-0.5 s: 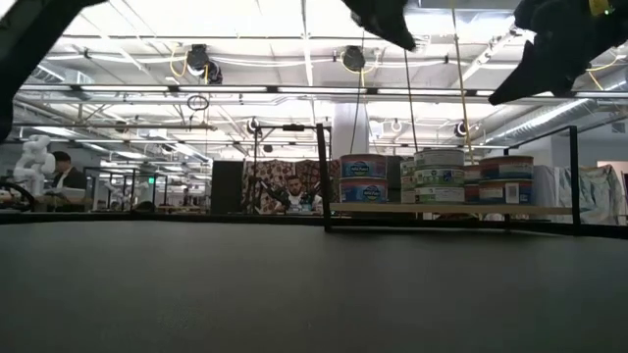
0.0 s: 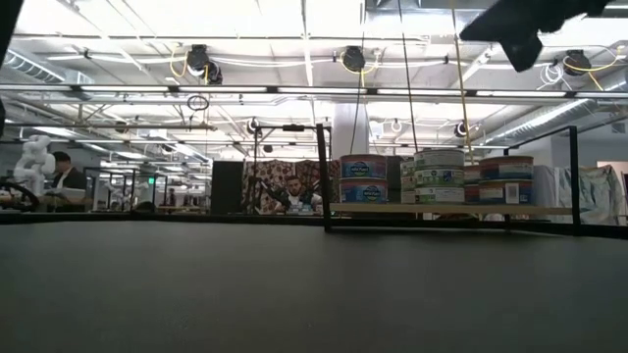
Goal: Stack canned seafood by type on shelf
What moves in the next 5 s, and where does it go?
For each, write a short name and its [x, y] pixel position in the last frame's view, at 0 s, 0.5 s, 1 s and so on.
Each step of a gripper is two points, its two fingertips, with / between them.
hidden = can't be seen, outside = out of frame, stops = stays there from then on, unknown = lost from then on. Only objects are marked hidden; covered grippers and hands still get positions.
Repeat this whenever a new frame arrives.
left gripper: outside outside outside [197, 81]/[195, 76] [185, 95]/[184, 90] [190, 87]/[189, 82] [200, 92]/[199, 88] [200, 95]/[199, 91] stops
right gripper: [459, 37]/[463, 34] [465, 33]/[468, 29] [471, 28]/[474, 25] [478, 43]/[480, 39] [493, 96]/[495, 92] [498, 110]/[500, 105] [498, 98]/[499, 93] stops

